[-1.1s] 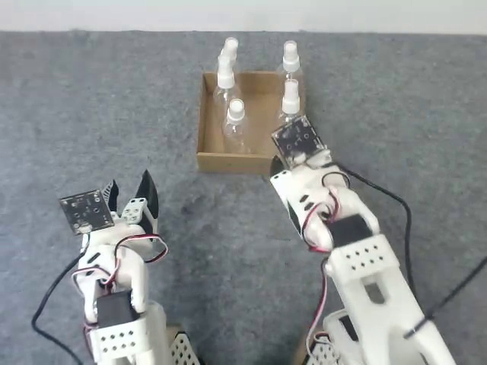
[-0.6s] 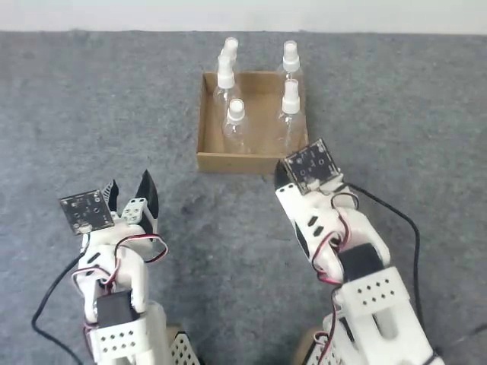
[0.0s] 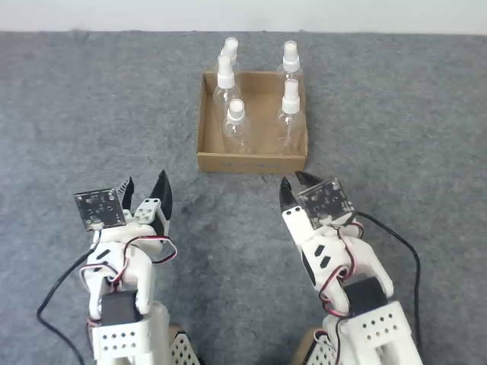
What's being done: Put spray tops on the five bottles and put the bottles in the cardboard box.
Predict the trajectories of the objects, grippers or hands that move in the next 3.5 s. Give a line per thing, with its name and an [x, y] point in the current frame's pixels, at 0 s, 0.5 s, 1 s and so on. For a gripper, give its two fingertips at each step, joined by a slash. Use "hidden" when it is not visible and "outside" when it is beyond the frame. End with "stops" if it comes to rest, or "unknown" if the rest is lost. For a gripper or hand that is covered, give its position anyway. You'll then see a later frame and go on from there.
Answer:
left gripper: [130, 176]/[164, 170] [131, 178]/[164, 171] [132, 180]/[164, 173] [134, 183]/[166, 176] [140, 193]/[169, 187] [157, 223]/[176, 221] [157, 230]/[162, 229] [157, 230]/[162, 229]
right gripper: [284, 177]/[295, 172] [296, 185]/[307, 182] [309, 195]/[320, 193] [311, 228]/[321, 226] [314, 254]/[322, 252] stops

